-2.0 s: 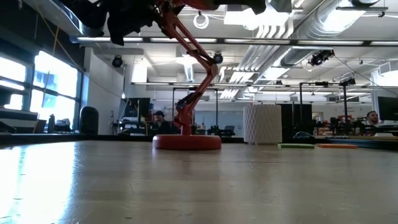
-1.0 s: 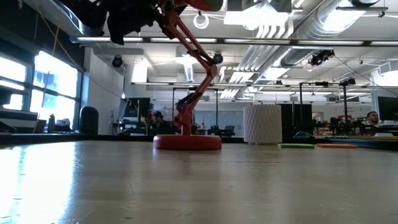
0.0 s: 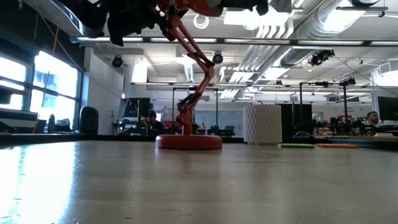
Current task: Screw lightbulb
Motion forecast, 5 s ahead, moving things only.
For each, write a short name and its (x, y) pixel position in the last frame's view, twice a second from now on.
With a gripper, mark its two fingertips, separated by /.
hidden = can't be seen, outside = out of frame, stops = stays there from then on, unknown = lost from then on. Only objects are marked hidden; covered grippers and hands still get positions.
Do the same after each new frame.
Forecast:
robot's right gripper: outside/(218, 7) outside outside outside outside outside outside/(219, 14) outside outside outside outside

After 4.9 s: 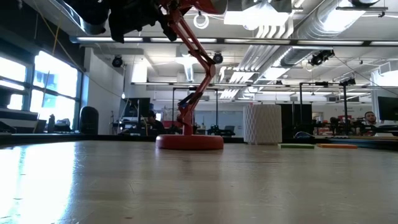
red desk lamp: (190, 71) (190, 71) (191, 71) (192, 71) (194, 71) (196, 70) stops
white lightbulb: (216, 2) (216, 2) (217, 2) (221, 2) (227, 2) (232, 2) stops
robot's left gripper: (191, 2)/outside (190, 1)/outside (193, 1)/outside (195, 4)/outside (198, 2)/outside (201, 1)/outside stops
robot's right gripper: outside outside/(221, 0) outside (222, 10)/outside outside outside outside outside/(236, 8) outside/(228, 3) outside outside

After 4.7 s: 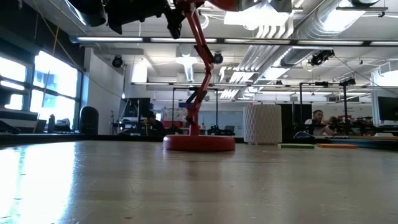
white lightbulb: (237, 1) (232, 3) (228, 6) (224, 7) (226, 5) (231, 2) hidden hidden hidden hidden hidden
robot's left gripper: outside (202, 2)/outside (201, 13)/outside (199, 16)/outside (201, 11)/outside (201, 4)/outside outside stops
robot's right gripper: outside outside outside outside outside/(226, 0) outside/(251, 7) outside outside outside outside outside

